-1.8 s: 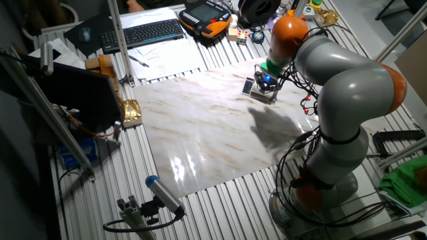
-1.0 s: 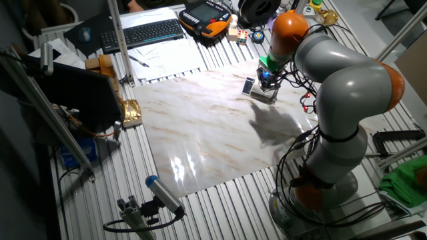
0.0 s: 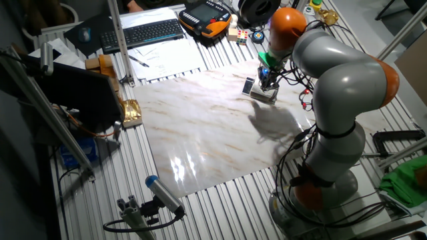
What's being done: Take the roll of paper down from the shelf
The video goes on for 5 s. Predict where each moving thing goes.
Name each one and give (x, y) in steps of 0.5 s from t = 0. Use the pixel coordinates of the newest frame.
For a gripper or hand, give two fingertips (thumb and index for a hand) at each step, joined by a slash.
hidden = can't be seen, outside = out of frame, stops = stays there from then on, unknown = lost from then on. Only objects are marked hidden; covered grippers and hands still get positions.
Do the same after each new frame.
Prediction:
black two-finger gripper: (262, 88)/(265, 90) (262, 87)/(264, 89) (262, 87)/(264, 89) (262, 86)/(264, 88) (263, 86)/(264, 88) (263, 86)/(264, 88) (265, 83)/(265, 86) stops

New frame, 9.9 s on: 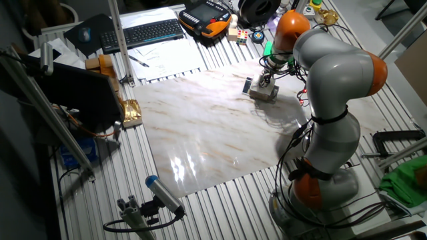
white paper roll: (262, 87) (259, 87) (256, 86) (253, 86) (251, 86) (250, 86) (248, 86) (246, 86) (242, 85) (235, 86) (232, 88)
black two-finger gripper: (264, 80)/(262, 87) (261, 79)/(258, 86) (258, 79)/(255, 85) (255, 78)/(252, 85) (253, 78)/(251, 85) (252, 78)/(249, 85) (250, 78)/(247, 84) (248, 77)/(245, 84) (244, 77)/(241, 84) (237, 79)/(235, 85) (234, 81)/(232, 88)

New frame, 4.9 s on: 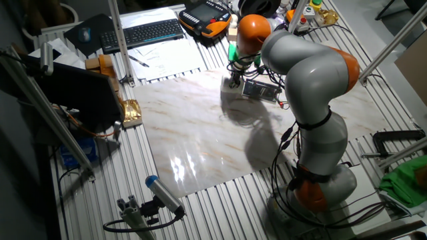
black two-finger gripper: (234, 81)/(232, 88) (233, 82)/(232, 89) (232, 82)/(231, 91) (232, 83)/(230, 92) (232, 83)/(232, 92) (233, 82)/(233, 93) (239, 78)/(240, 88) (244, 73)/(246, 82) (247, 71)/(249, 79) stops
human hand: outside outside outside outside outside outside outside (159, 14)/(156, 21) (165, 16)/(163, 23) (169, 17)/(169, 26) (163, 20)/(162, 28)

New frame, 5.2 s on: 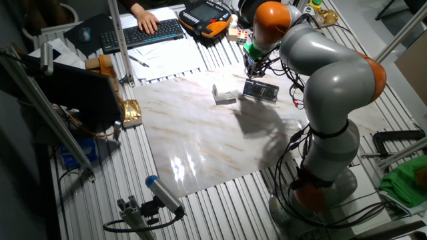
human hand: (159, 23)/(157, 30) (159, 23)/(157, 30) (145, 17)/(141, 23) (103, 27)/(95, 30) (91, 35)/(86, 38) stops

